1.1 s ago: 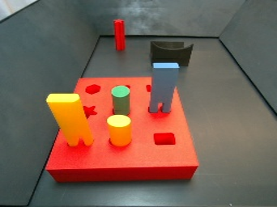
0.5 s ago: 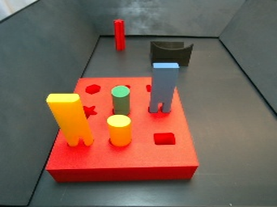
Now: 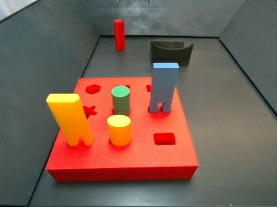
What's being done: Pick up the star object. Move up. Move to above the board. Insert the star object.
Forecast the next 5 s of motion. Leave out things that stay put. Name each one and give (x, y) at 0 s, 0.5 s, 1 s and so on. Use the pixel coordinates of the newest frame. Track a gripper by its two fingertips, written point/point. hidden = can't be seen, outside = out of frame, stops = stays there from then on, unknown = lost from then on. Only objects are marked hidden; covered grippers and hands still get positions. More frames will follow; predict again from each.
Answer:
red star peg: (119, 35) (119, 35) (119, 35) (119, 35) (119, 35) (118, 35) (115, 33) (117, 29) (117, 22) (118, 10) (121, 3)
gripper: (149, 3)/(122, 3) (145, 7)/(118, 6) (129, 15)/(104, 13) (126, 22)/(102, 22) (125, 30)/(102, 30) (122, 32)/(108, 32) (123, 30)/(112, 30) (123, 29)/(112, 29) (123, 19)/(112, 19) (125, 4)/(113, 4) outside

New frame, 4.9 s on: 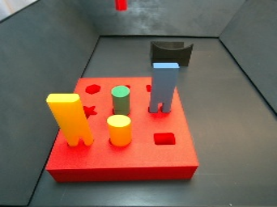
red star peg: (121, 3) hidden hidden hidden hidden hidden (115, 8) (87, 30) (76, 55) (80, 73) (82, 89)
gripper: outside outside outside outside outside outside outside (98, 27)/(72, 29) (90, 49)/(65, 52) (95, 69)/(73, 73) (92, 83)/(70, 88)

